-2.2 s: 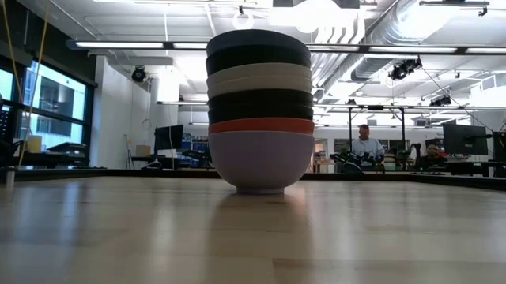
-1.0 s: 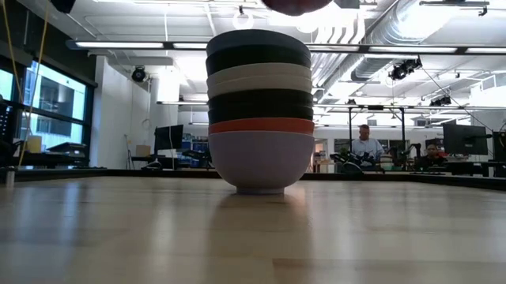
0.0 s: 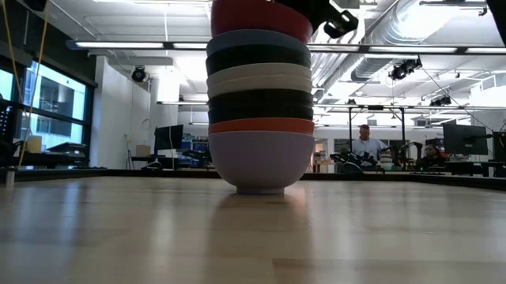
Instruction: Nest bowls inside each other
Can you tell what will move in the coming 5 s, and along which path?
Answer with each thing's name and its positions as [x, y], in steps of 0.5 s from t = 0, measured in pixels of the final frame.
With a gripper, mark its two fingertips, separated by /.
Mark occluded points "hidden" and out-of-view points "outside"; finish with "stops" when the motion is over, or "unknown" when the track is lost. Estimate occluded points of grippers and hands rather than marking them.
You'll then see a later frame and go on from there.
red bowl: [261, 35] [275, 52] [276, 56] stops
stack of coloured bowls: [260, 110] [276, 110] stops
robot's left gripper: outside outside outside outside outside outside outside outside outside [134, 43]/[128, 36] [134, 67]/[128, 62]
robot's right gripper: [302, 41]/[302, 41] [316, 54]/[316, 54] [309, 51]/[313, 53] [305, 32]/[315, 40] outside outside outside outside outside outside outside

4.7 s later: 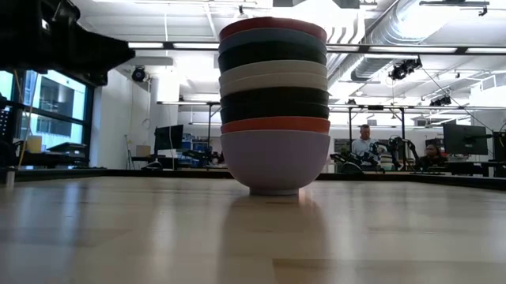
robot's left gripper: [135, 53]/[129, 46] [132, 70]/[125, 65] [129, 71]/[121, 63] [126, 67]/[116, 59] stops

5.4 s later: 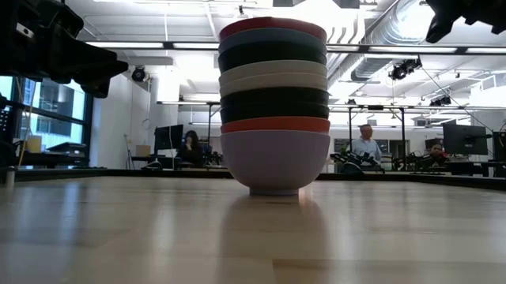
robot's right gripper: outside outside outside outside/[404, 8] [412, 31]/[401, 40] [407, 72]/[398, 79] [406, 74]/[397, 79] [410, 71]/[400, 77] stops

